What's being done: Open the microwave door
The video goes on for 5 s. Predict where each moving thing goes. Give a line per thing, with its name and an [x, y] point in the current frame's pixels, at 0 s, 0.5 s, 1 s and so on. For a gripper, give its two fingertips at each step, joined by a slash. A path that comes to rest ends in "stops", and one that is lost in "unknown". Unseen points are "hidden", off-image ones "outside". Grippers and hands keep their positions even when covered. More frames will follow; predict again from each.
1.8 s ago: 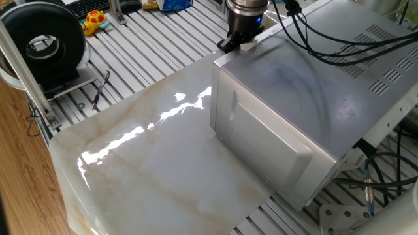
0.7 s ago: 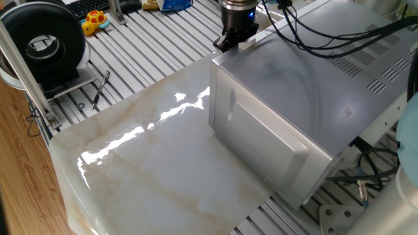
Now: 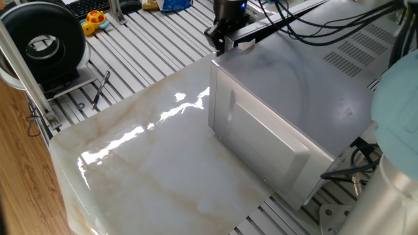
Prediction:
gripper: [209, 59]/[231, 47] [210, 59]/[228, 46] [212, 51]/[226, 40] [218, 40]/[218, 40] [221, 35]/[222, 35] [224, 34]/[224, 34] [228, 30]/[229, 30] [228, 32]/[228, 31] [227, 33]/[228, 33] [236, 33]/[237, 33] [241, 33]/[241, 33]

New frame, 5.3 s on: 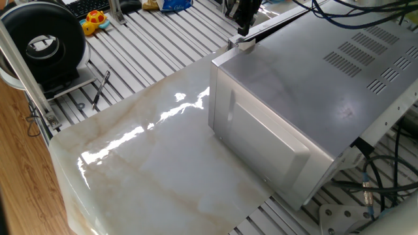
gripper: [241, 34]/[242, 34] [244, 38]/[244, 37] [244, 38]/[245, 38] [237, 34]/[237, 34] [234, 36]/[235, 35] [239, 39]/[239, 39] [241, 40]/[242, 40] [245, 41]/[245, 40] [237, 36]/[238, 36] [242, 36]/[242, 36] [250, 39]/[251, 38]

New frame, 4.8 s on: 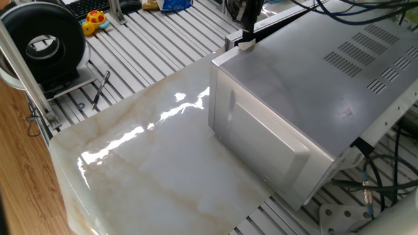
microwave door: [268, 27] [268, 27] [265, 27] [263, 27] [263, 27] [260, 26] [259, 26] [256, 25] stops
gripper: [246, 38]/[246, 37] [251, 40]/[252, 39] [251, 41]/[251, 41] [241, 40]/[242, 40] [234, 44]/[234, 44] [238, 35]/[238, 35] [233, 33]/[234, 32] [228, 29]/[229, 28] [225, 28]/[226, 28] [218, 24]/[218, 23] [213, 23]/[213, 23]

